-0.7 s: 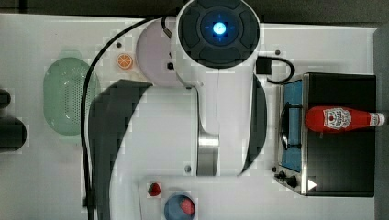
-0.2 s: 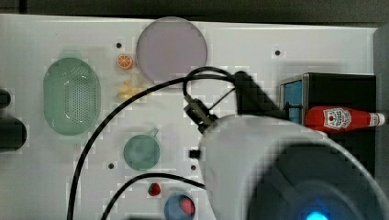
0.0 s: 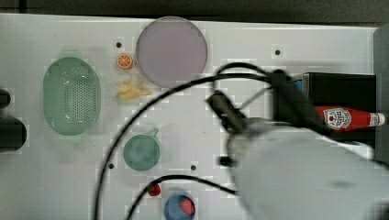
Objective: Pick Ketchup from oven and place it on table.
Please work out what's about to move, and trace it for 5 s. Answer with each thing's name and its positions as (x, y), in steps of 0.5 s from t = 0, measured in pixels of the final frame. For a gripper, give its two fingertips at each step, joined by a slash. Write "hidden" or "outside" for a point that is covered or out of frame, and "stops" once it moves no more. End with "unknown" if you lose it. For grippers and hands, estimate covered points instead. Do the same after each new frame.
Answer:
red ketchup bottle: (343, 119) (343, 119) (343, 119) (343, 119) hidden hidden hidden hidden hidden (210, 100) (213, 103)
gripper: (257, 149)/(225, 107) (337, 140)/(325, 98) (370, 148)/(366, 109) (348, 128)/(348, 94) (335, 131)/(333, 101) (337, 132)/(337, 108) (342, 128)/(342, 104) (333, 126)/(325, 100) (248, 101)/(229, 75) (201, 120)/(184, 103) (211, 136)/(198, 121)

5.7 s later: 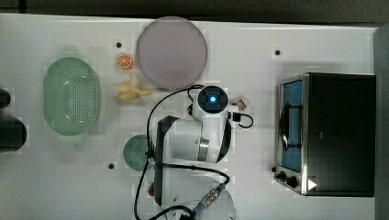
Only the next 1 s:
gripper: (213, 136)/(198, 117) (212, 120)/(193, 99) (217, 78)/(190, 48)

